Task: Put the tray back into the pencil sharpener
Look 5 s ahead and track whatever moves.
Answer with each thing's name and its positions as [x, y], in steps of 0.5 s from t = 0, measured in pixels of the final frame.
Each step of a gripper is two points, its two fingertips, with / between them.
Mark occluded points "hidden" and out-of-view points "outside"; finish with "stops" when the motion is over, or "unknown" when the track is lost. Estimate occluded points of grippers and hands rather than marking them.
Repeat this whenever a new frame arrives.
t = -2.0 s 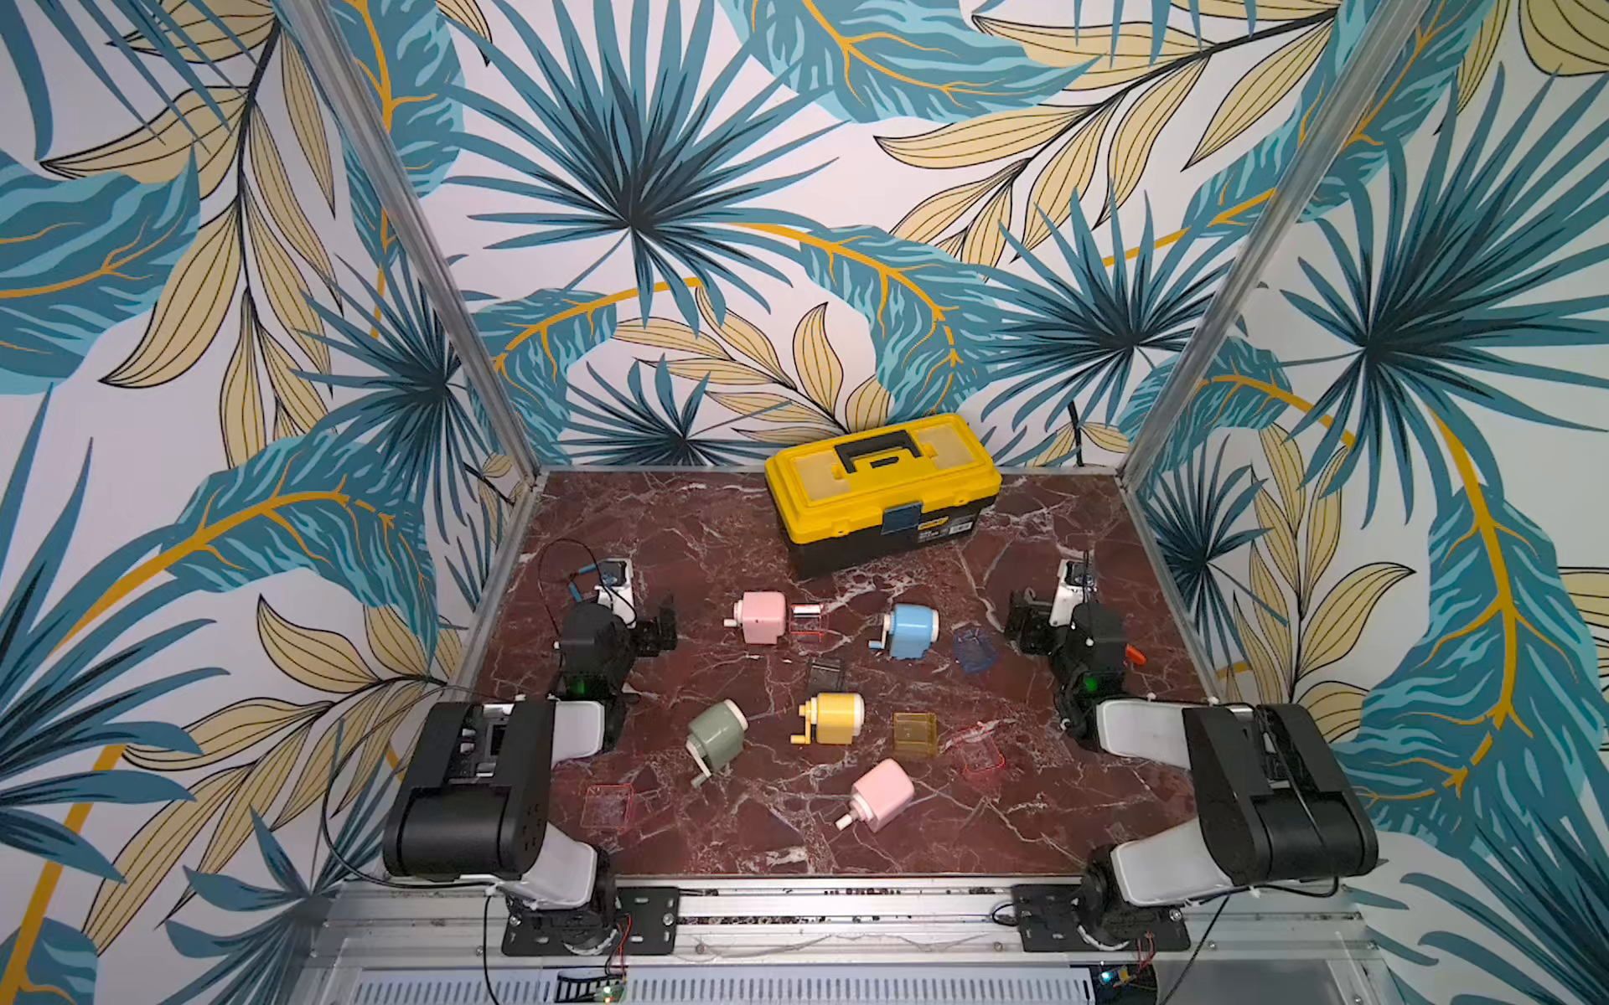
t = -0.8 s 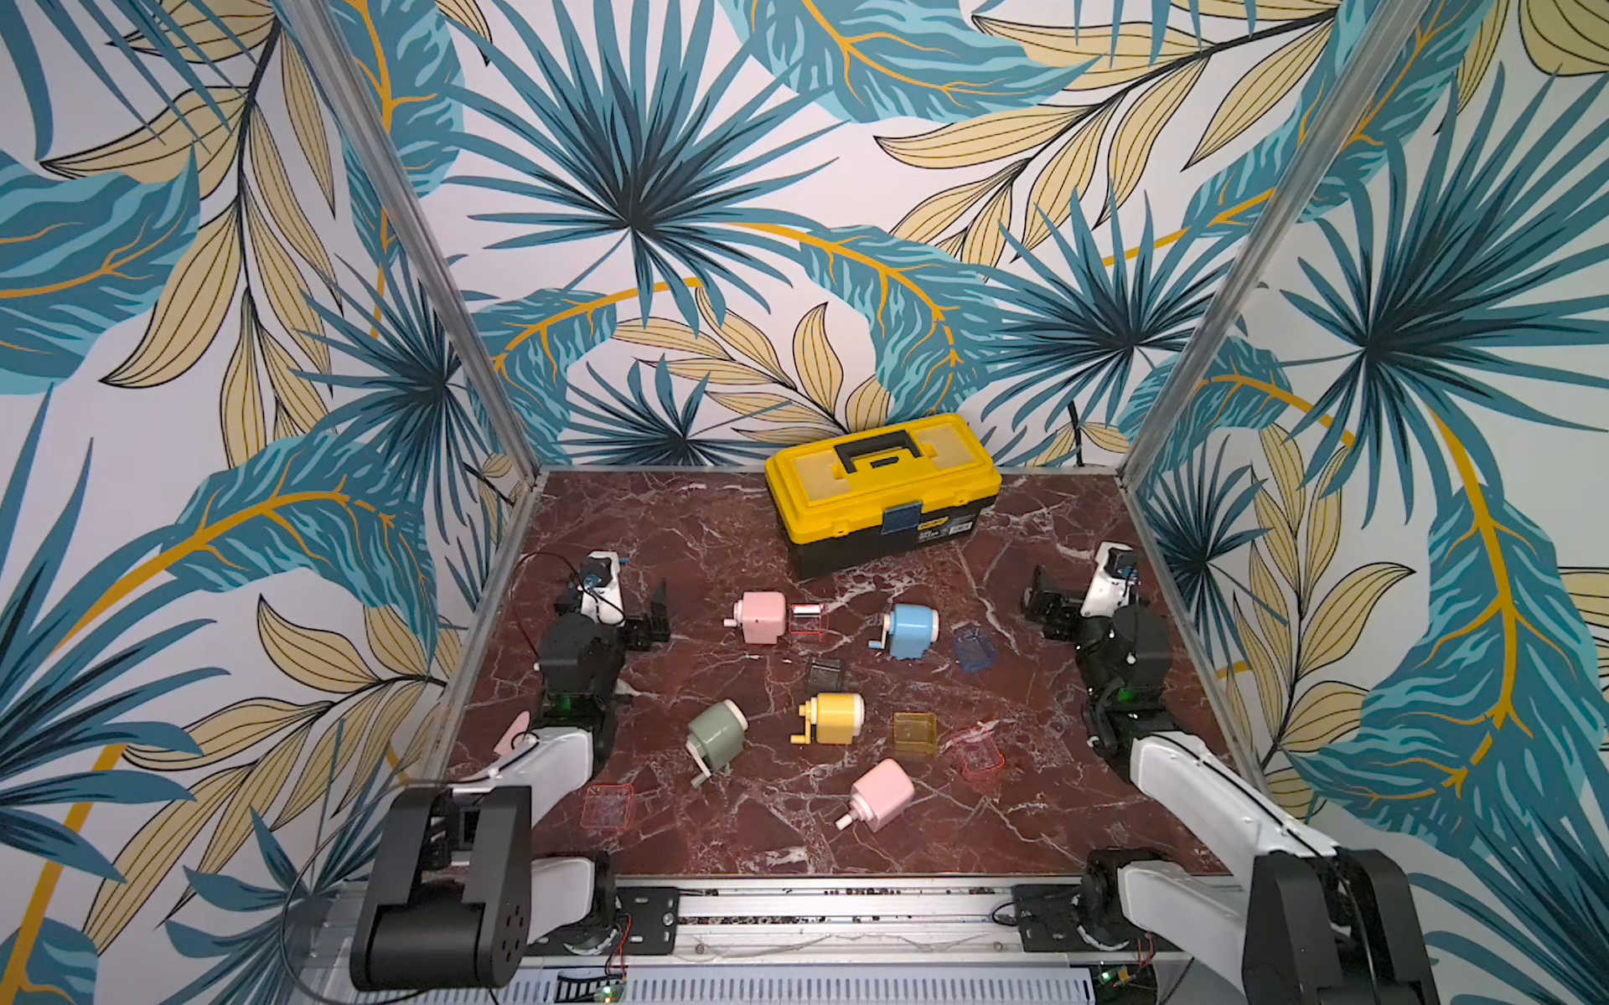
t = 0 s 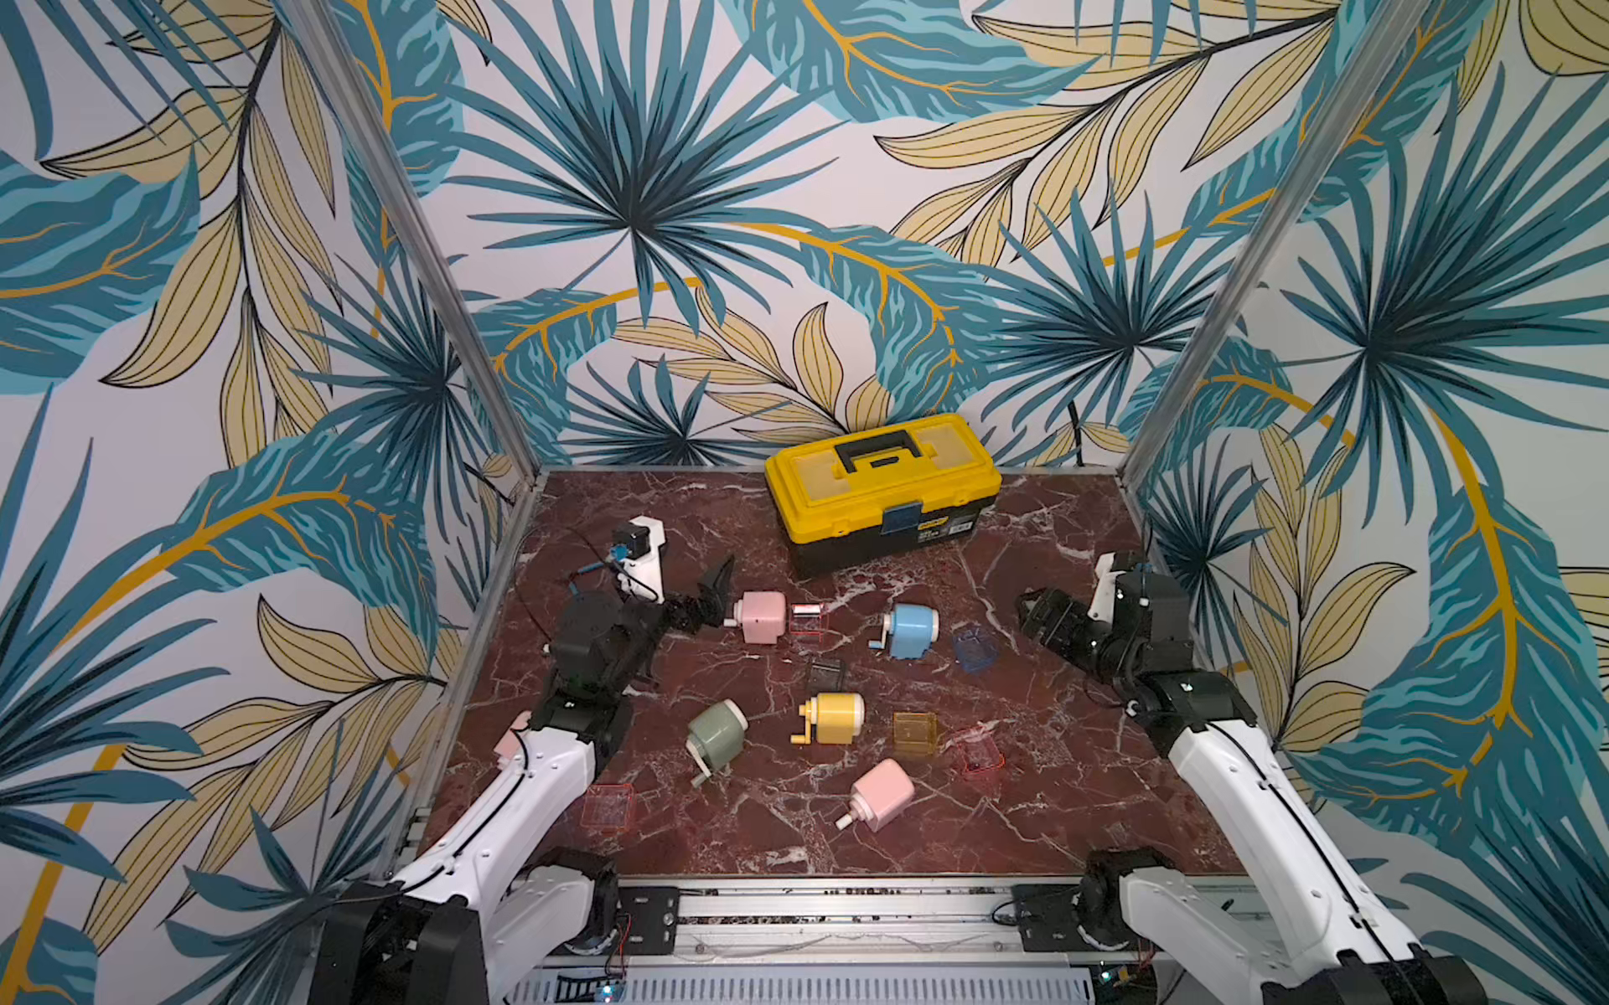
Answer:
clear yellow tray: [915, 736] [915, 736] [915, 736] [915, 736] [915, 736] [915, 736] [913, 734] [898, 726] [890, 721] [885, 720] [871, 715]
robot's left gripper: [669, 540]/[729, 555] [770, 570]/[826, 608] [772, 633]/[818, 683] [774, 663]/[812, 713] [791, 669]/[821, 722] [812, 668]/[831, 722] [827, 679]/[836, 728] [833, 685]/[836, 727] [833, 688]/[833, 730] [830, 695]/[830, 726] [823, 686]/[824, 715]
robot's right gripper: [1019, 598]/[1066, 624] [981, 637]/[1029, 653] [944, 695]/[976, 699] [923, 699]/[945, 703] [927, 717]/[942, 719] [931, 724]/[940, 725] [926, 724]/[933, 726] [911, 717]/[916, 718] [903, 713]/[913, 715] [904, 714]/[915, 716] [886, 707]/[893, 708]

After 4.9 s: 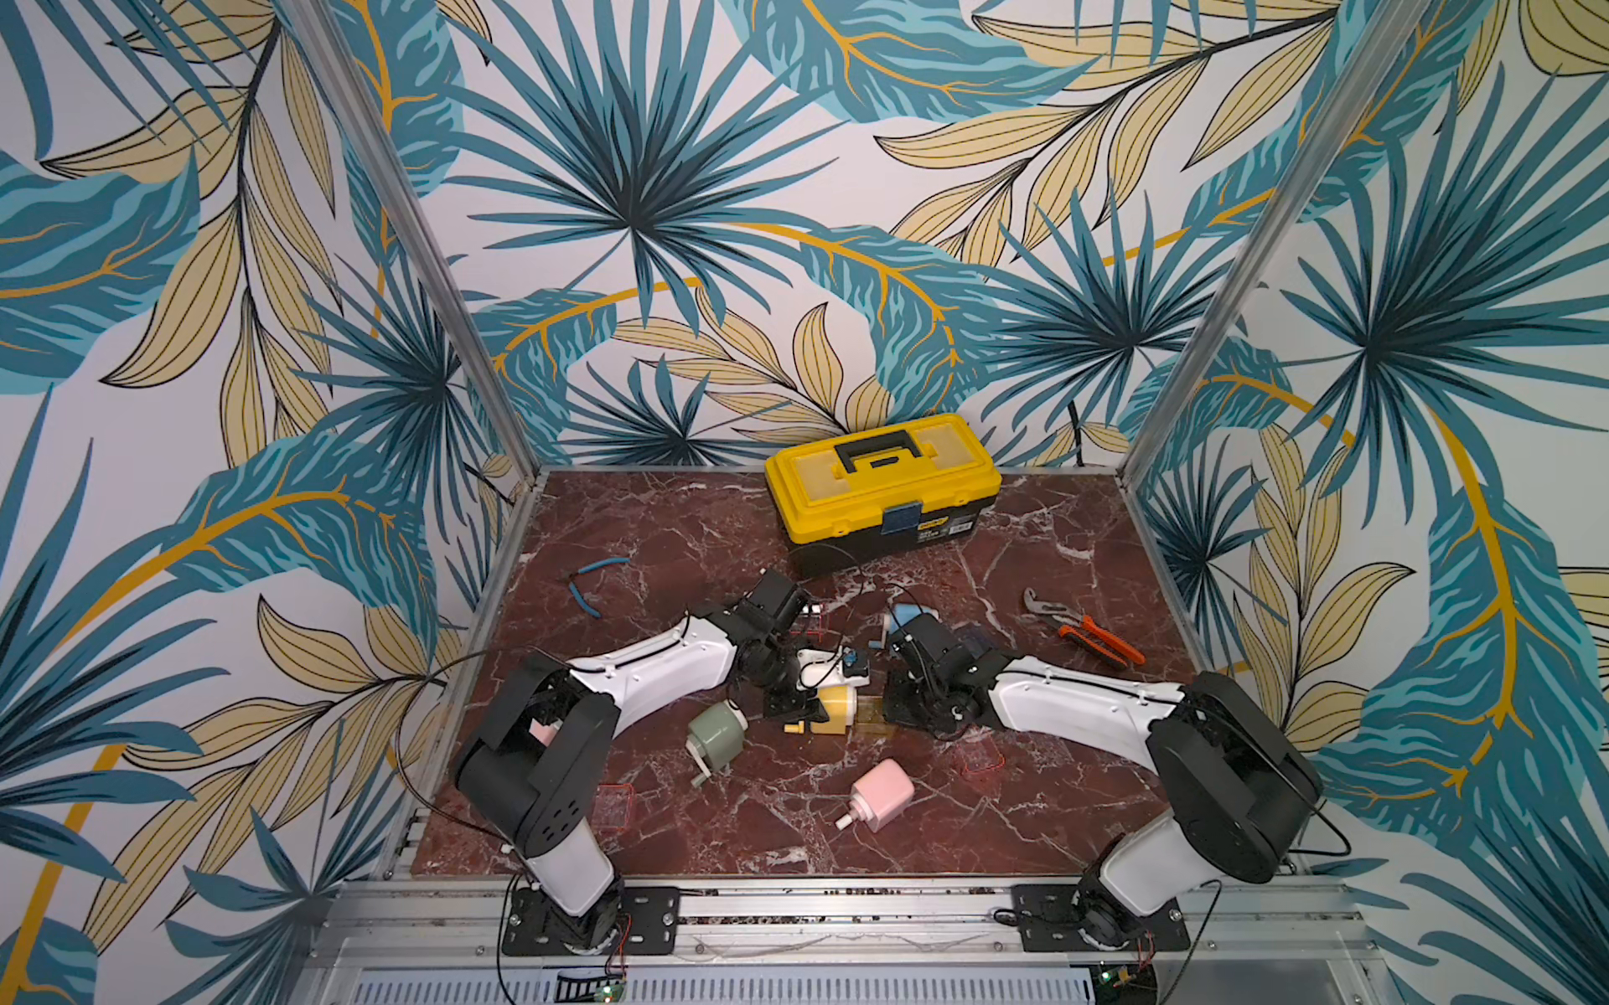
yellow pencil sharpener: [827, 711] [822, 706] [822, 704] [820, 703] [820, 703] [816, 702] [816, 703] [750, 638] [680, 594] [646, 611] [647, 619]
clear yellow tray: [872, 716] [862, 708] [860, 704] [855, 701] [844, 701] [835, 701] [834, 701] [764, 633] [707, 578] hidden hidden
robot's left gripper: [824, 688]/[824, 718] [823, 685]/[823, 714] [822, 683]/[823, 712] [823, 683]/[823, 712] [823, 683]/[823, 713] [824, 679]/[824, 723] [828, 692]/[828, 720] [784, 624]/[800, 649] [652, 592]/[681, 592] [634, 596]/[661, 595] [635, 595]/[662, 595]
robot's right gripper: [888, 708]/[896, 709] [867, 697]/[874, 698] [866, 691]/[878, 695] [878, 707]/[883, 708] [850, 707]/[855, 708] [866, 699]/[880, 704] [913, 700]/[928, 706] [939, 691]/[955, 696] [928, 680]/[945, 684] stops

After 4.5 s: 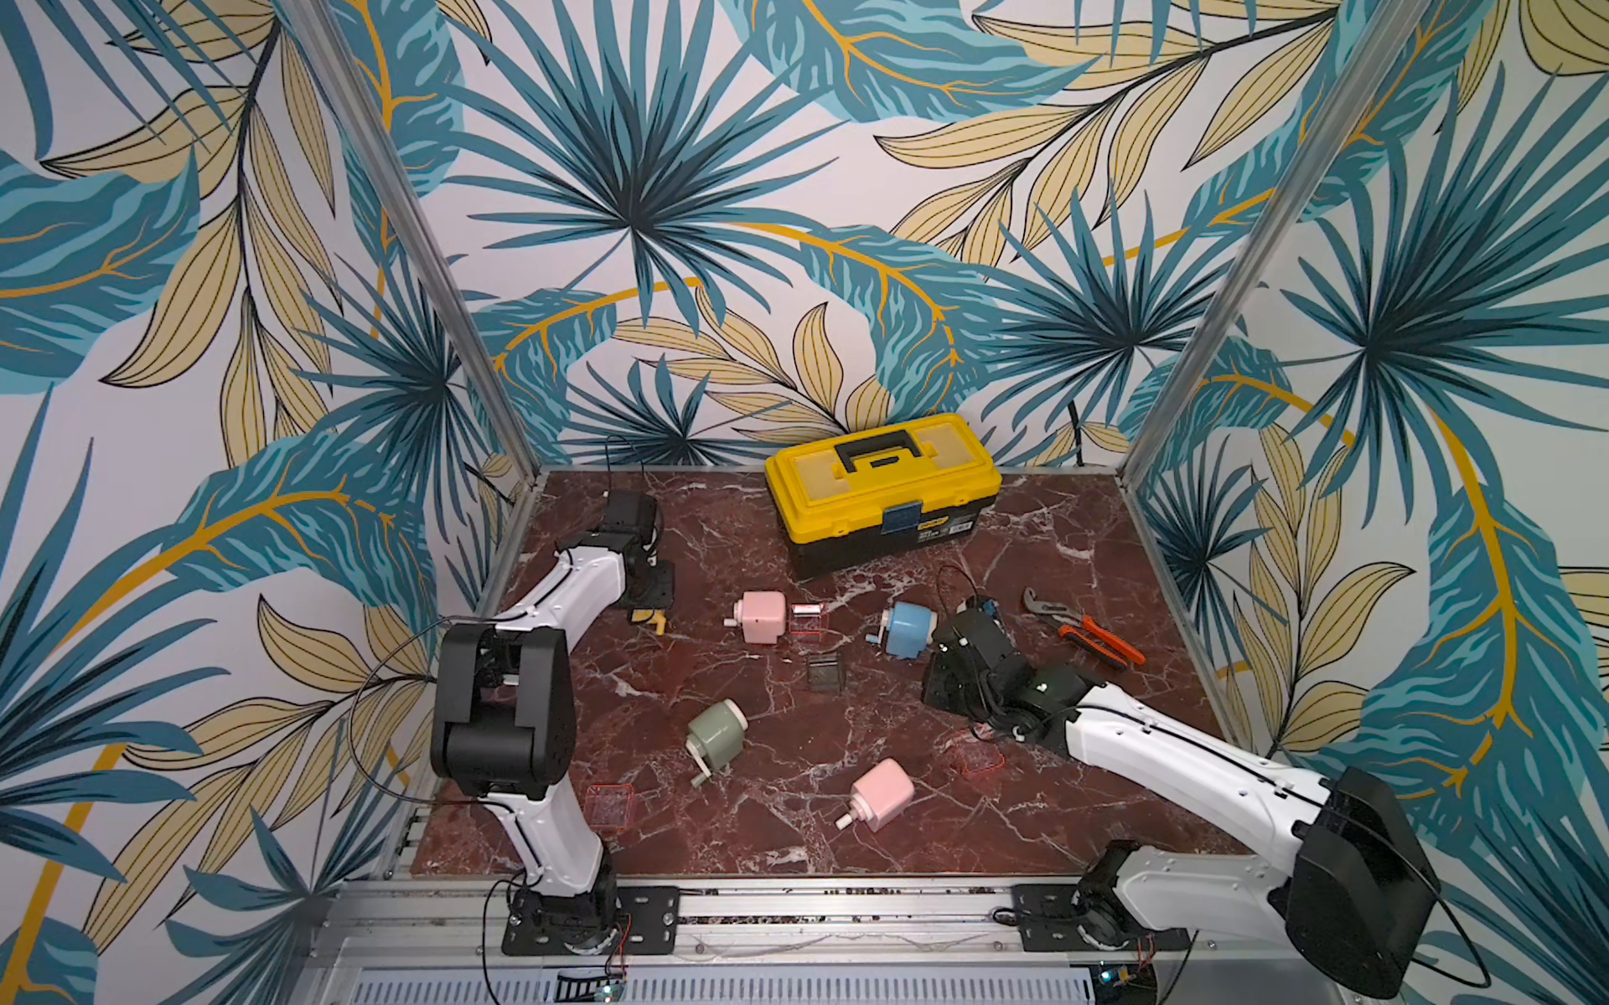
yellow pencil sharpener: [646, 611] [647, 618] [648, 626] [649, 631] [649, 631] [649, 633] [649, 636] [649, 636] [649, 636] [649, 629] [710, 609]
robot's left gripper: [634, 596]/[662, 596] [635, 595]/[662, 595] [628, 596]/[670, 594] [629, 597]/[669, 595] [599, 574]/[653, 565] [613, 639]/[666, 628] [622, 629]/[670, 618] [627, 621]/[670, 611] [631, 624]/[662, 617] [631, 617]/[660, 612] [692, 599]/[717, 613]
robot's right gripper: [925, 675]/[942, 680] [927, 678]/[944, 683] [927, 676]/[943, 681] [926, 676]/[943, 680] [924, 676]/[948, 681] [919, 681]/[944, 685] [919, 679]/[944, 683] [918, 676]/[943, 681] [917, 670]/[942, 674] [918, 662]/[942, 667] [838, 623]/[864, 614]

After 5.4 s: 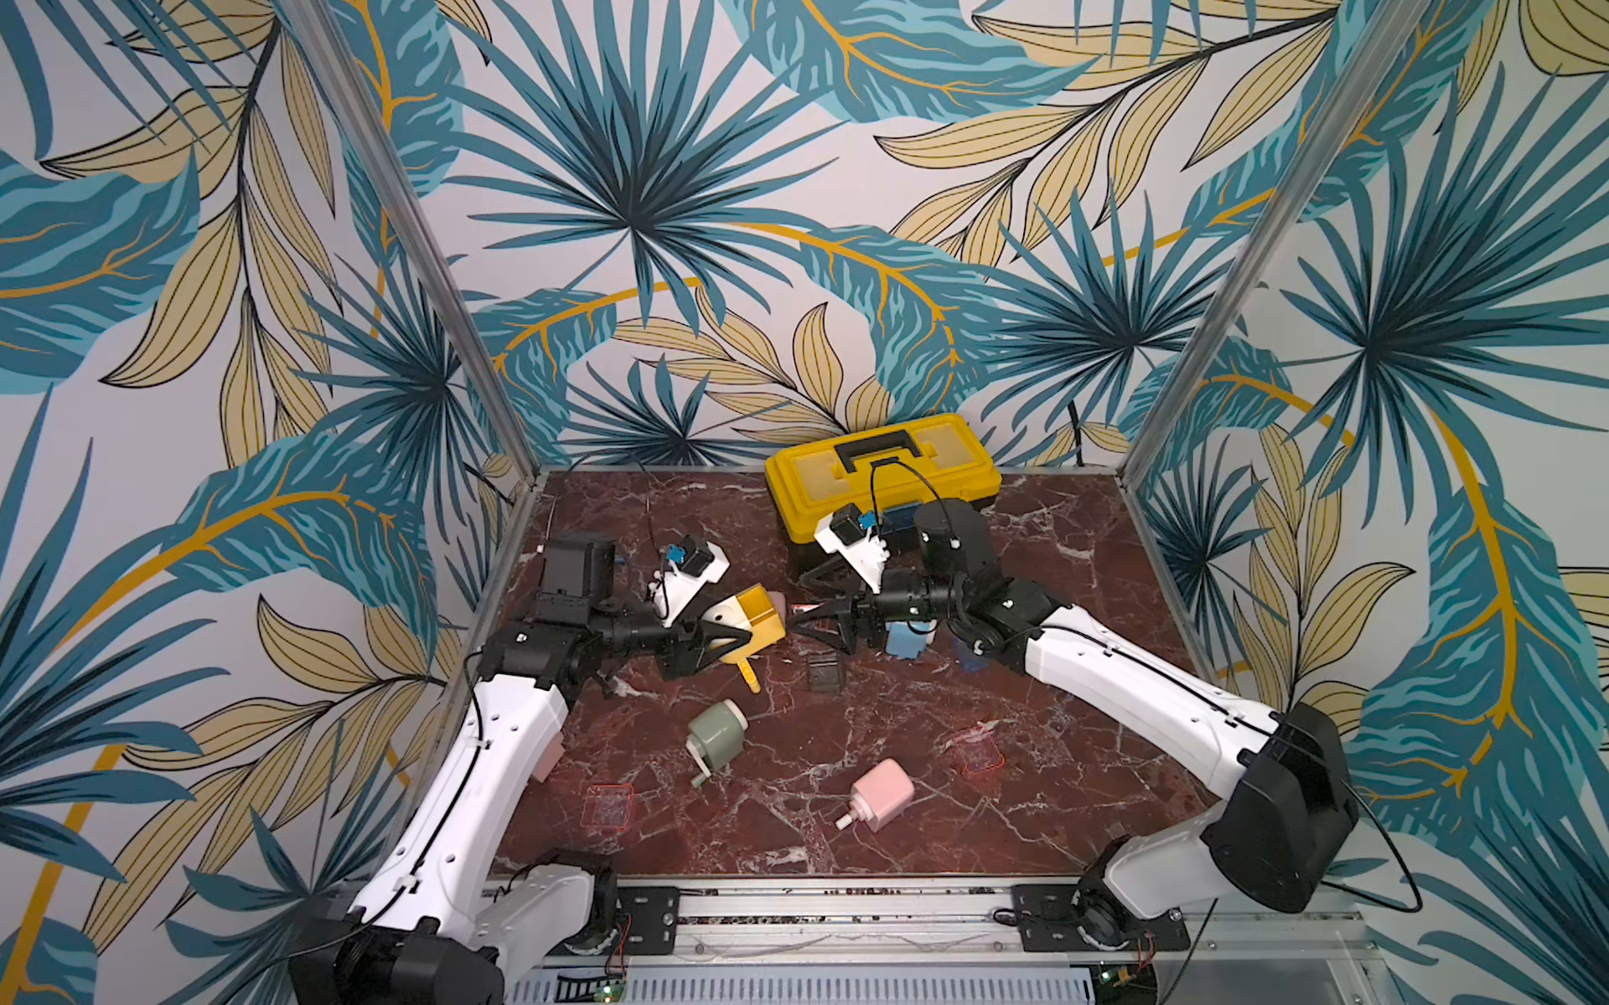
yellow pencil sharpener: [744, 626] [753, 636] [758, 643] [748, 638] [735, 625] [729, 613] [719, 603] [705, 598] [676, 618] [656, 650] [651, 657]
clear yellow tray: [754, 606] [765, 618] [770, 626] [763, 620] [756, 604] [752, 593] [736, 583] [719, 581] [690, 612] hidden hidden
robot's left gripper: [735, 610]/[749, 635] [750, 624]/[759, 651] [754, 630]/[762, 658] [740, 617]/[756, 661] [734, 618]/[747, 655] [736, 615]/[747, 642] [733, 607]/[746, 633] [684, 601]/[710, 614] [656, 623]/[685, 632] [634, 663]/[663, 672] [639, 660]/[667, 668]
robot's right gripper: [789, 624]/[802, 583] [784, 653]/[776, 611] [778, 660]/[771, 631] [769, 650]/[760, 622] [762, 640]/[752, 615] [757, 629]/[748, 602] [752, 622]/[745, 575] [803, 584]/[833, 536] [856, 581]/[901, 555] [875, 598]/[920, 575] [881, 612]/[926, 584]

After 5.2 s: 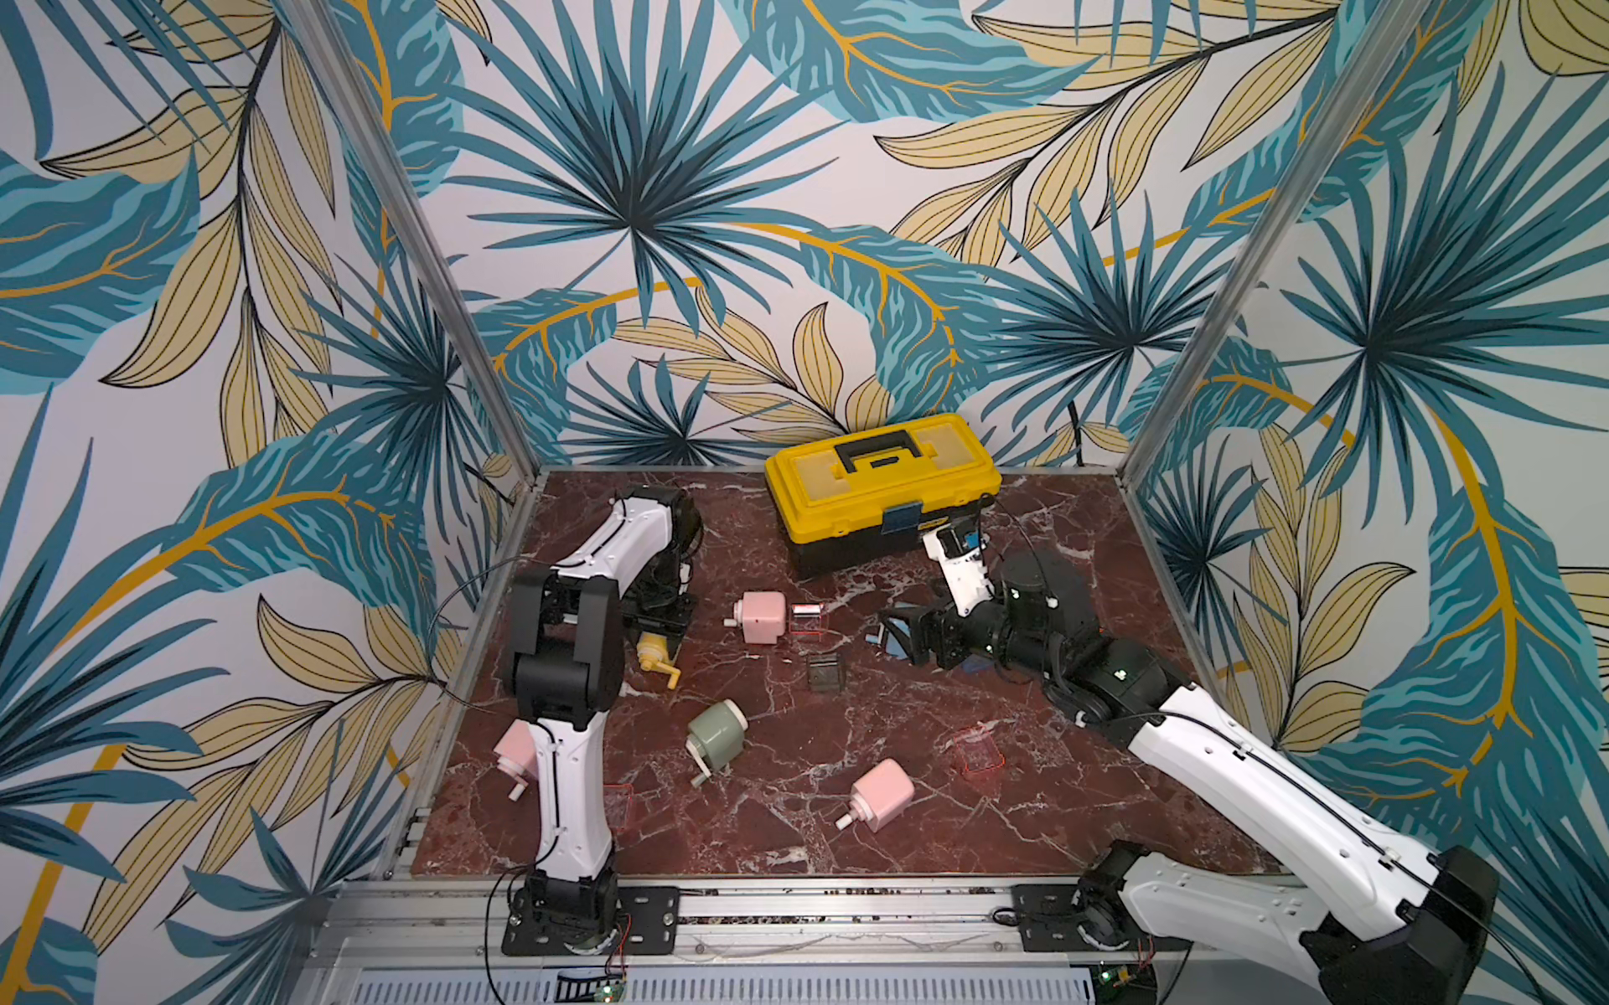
robot's left gripper: [641, 652]/[670, 658] [646, 648]/[675, 652] [641, 649]/[682, 653] [635, 644]/[684, 648] [630, 616]/[683, 617] [708, 603]/[752, 619] [812, 672]/[836, 721] [833, 664]/[867, 708] [808, 665]/[850, 697] stops
robot's right gripper: [881, 613]/[926, 584] [883, 613]/[929, 583] [882, 614]/[931, 582] [882, 614]/[931, 582] [883, 623]/[932, 590] [880, 632]/[925, 605] [905, 666]/[950, 664] [1003, 732]/[1042, 757] [984, 748]/[1010, 772] [981, 754]/[993, 766] [986, 760]/[989, 765]

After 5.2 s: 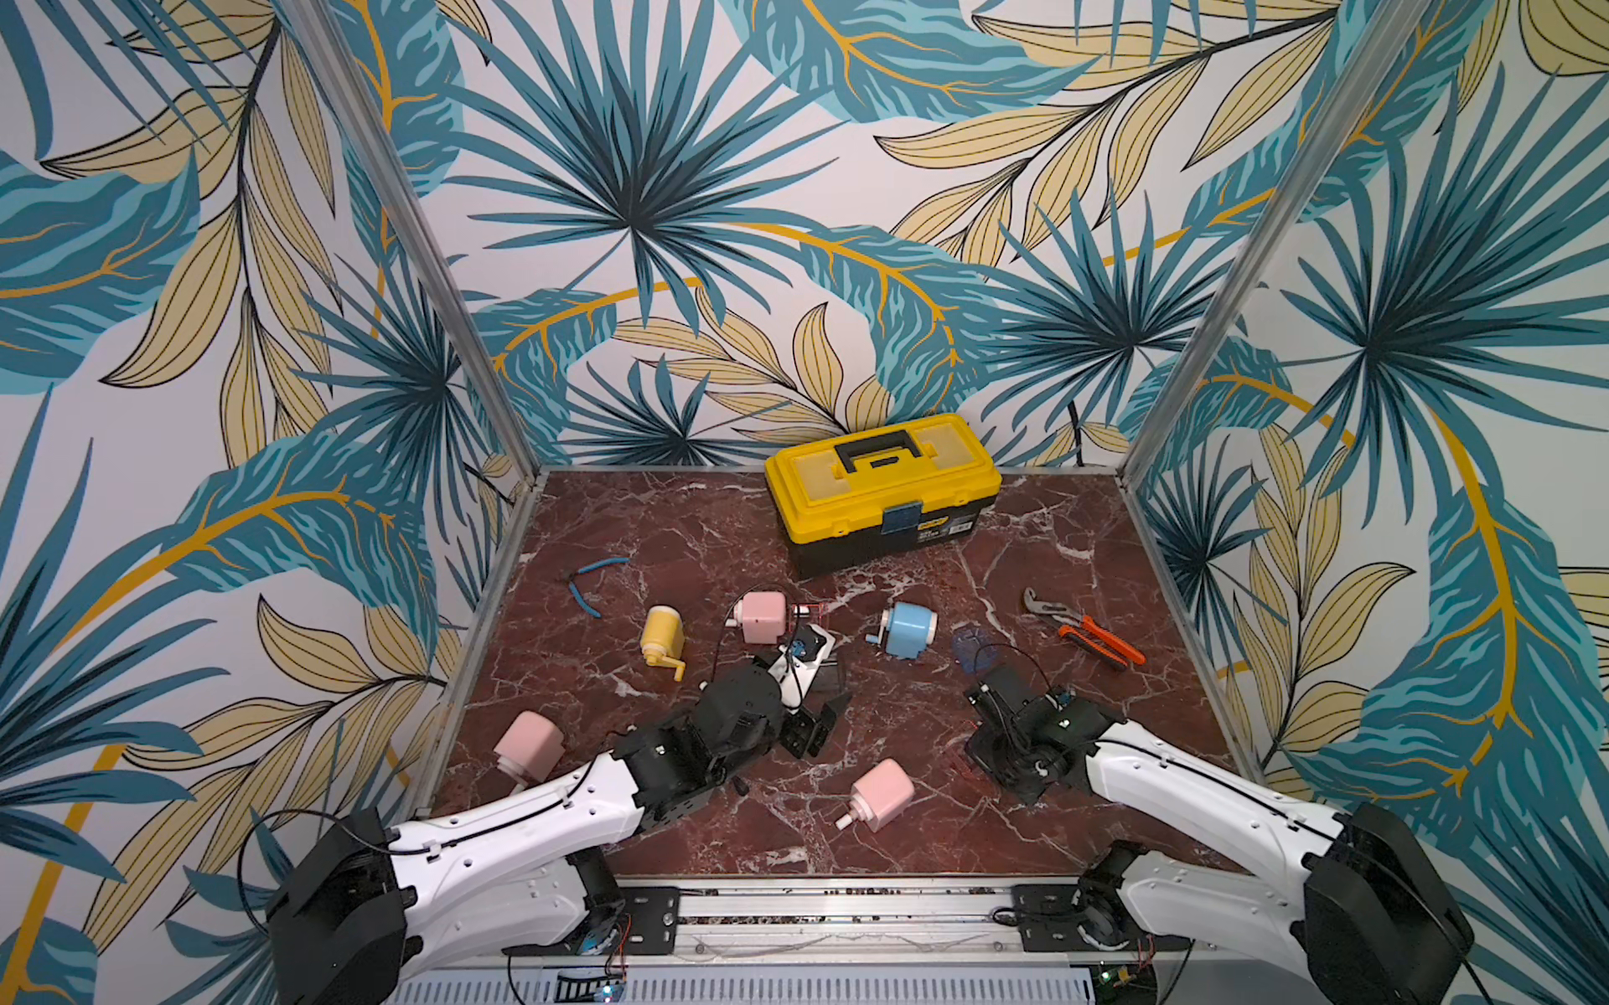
pink pencil sharpener: [880, 794] [880, 794] [880, 794] [880, 794] [880, 794] [880, 794] [879, 793] [878, 792] [869, 771] [860, 752] [857, 746]
clear pink tray: [978, 759] [975, 759] [960, 756] [948, 756] stops
robot's left gripper: [806, 661]/[848, 694] [807, 658]/[849, 692] [808, 659]/[851, 695] [814, 667]/[863, 715] [854, 732]/[898, 796] [857, 754]/[903, 813] [846, 767]/[892, 825] [855, 772]/[887, 812] [856, 762]/[875, 796] [850, 730]/[857, 767] [855, 725]/[856, 768]
robot's right gripper: [988, 761]/[989, 762] [988, 754]/[988, 754] [974, 757]/[974, 757] [953, 746]/[976, 747] [975, 724]/[1004, 730] [986, 734]/[1016, 742] [986, 739]/[1015, 747] [984, 738]/[1013, 746] [980, 736]/[1008, 744] [957, 746]/[984, 752] [957, 759]/[982, 766]

